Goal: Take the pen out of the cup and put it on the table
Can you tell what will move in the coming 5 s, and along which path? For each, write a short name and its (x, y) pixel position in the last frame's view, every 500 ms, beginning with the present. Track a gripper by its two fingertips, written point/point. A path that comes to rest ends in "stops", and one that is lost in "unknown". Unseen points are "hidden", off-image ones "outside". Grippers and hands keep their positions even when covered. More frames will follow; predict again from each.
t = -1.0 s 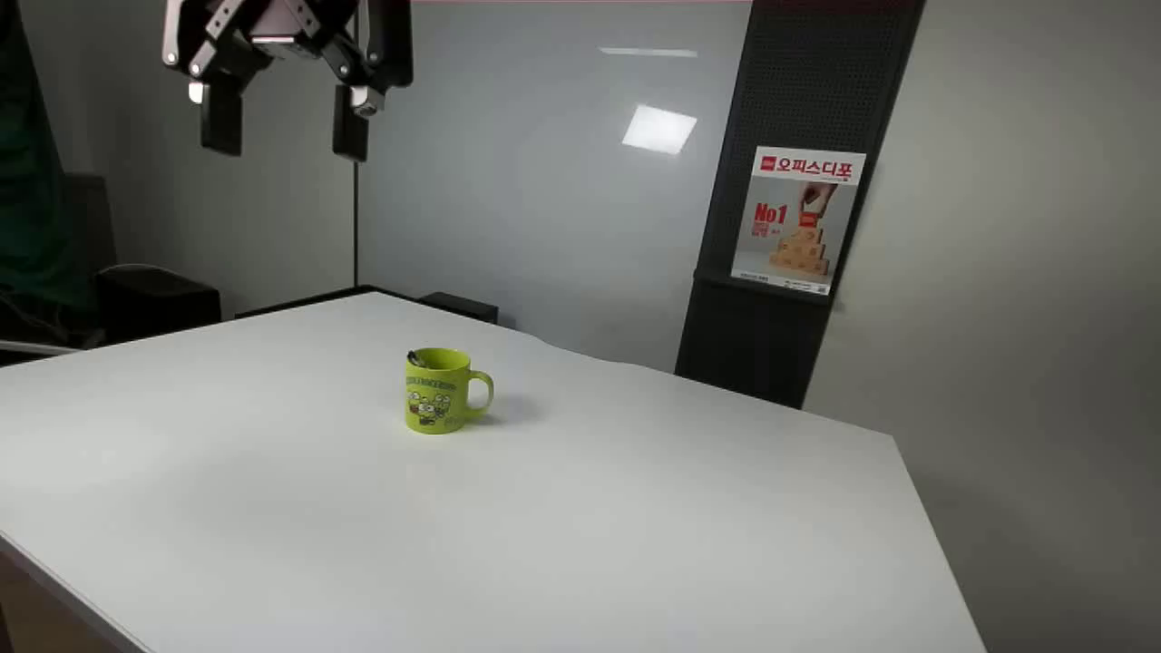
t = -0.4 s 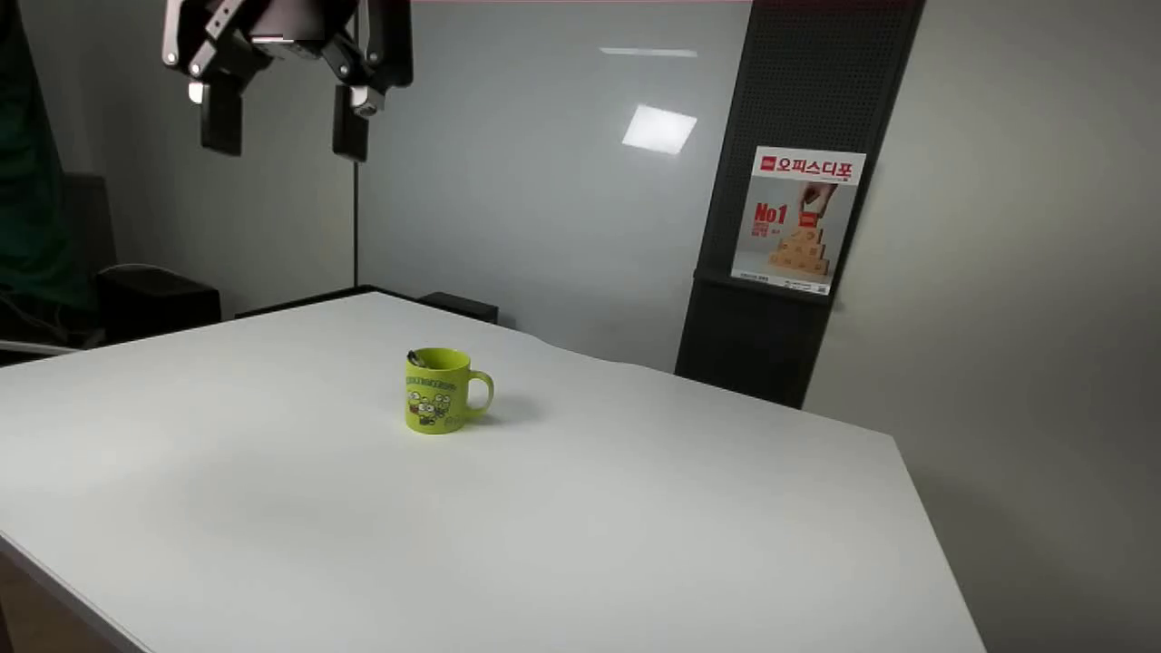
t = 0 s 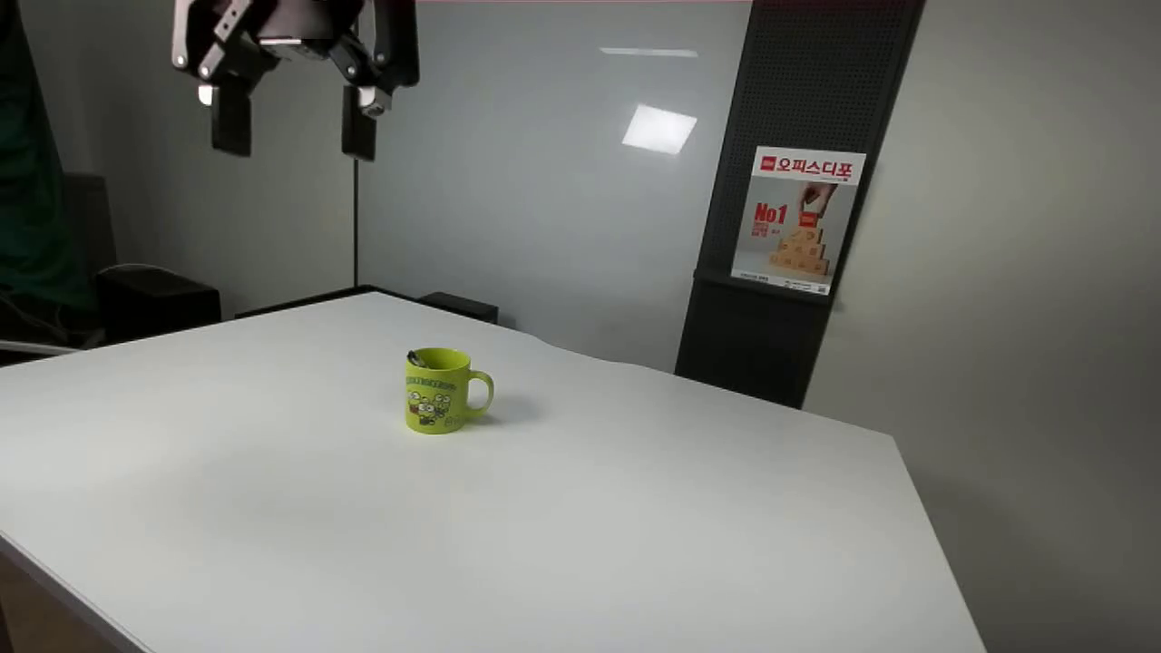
gripper: (362, 155)/(245, 151) (472, 190)/(383, 196) (499, 242)/(431, 242) (481, 257)/(416, 255) (465, 277)/(399, 278) (456, 300)/(392, 305) (446, 326)/(383, 329) (440, 345)/(379, 345) (437, 358)/(388, 357) (426, 364)/(410, 363) (427, 357)/(420, 357)

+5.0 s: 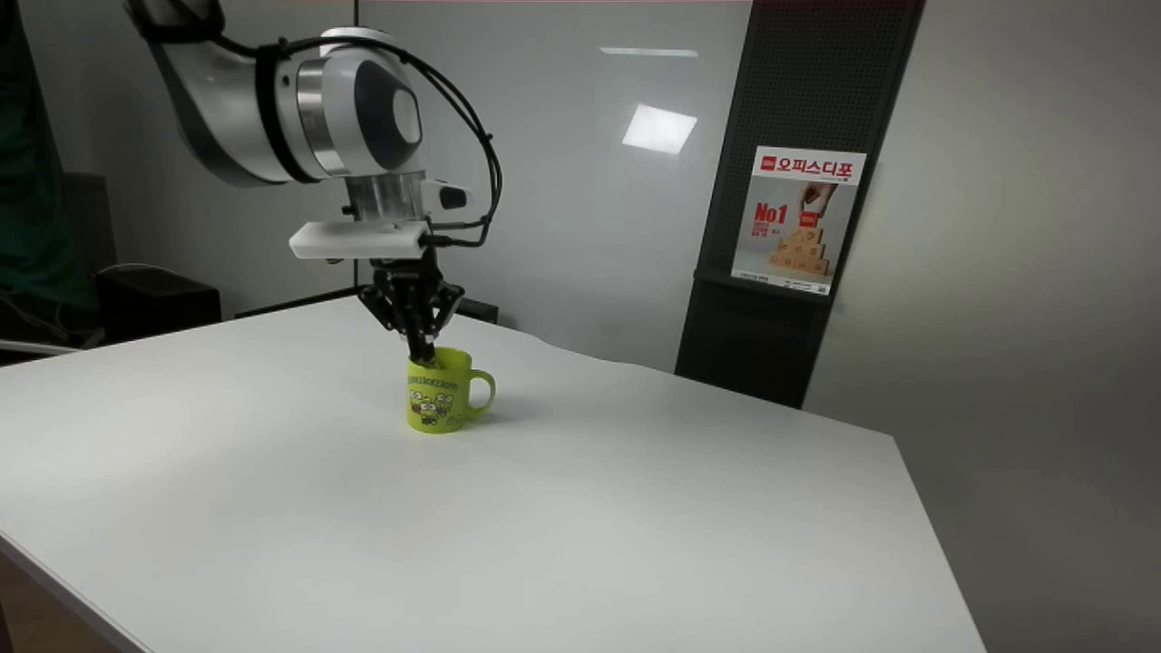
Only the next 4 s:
black and white pen: (434, 385) (436, 327) (476, 304) (534, 297) (516, 321) (512, 337) (489, 368) (493, 401) (495, 414)
gripper: (427, 357)/(420, 357) (431, 312)/(423, 312) (443, 232)/(435, 234) (516, 249)/(508, 252) (502, 307)/(493, 308) (505, 329)/(497, 327) (483, 361)/(476, 358) (494, 401)/(486, 397) (494, 418)/(474, 408)

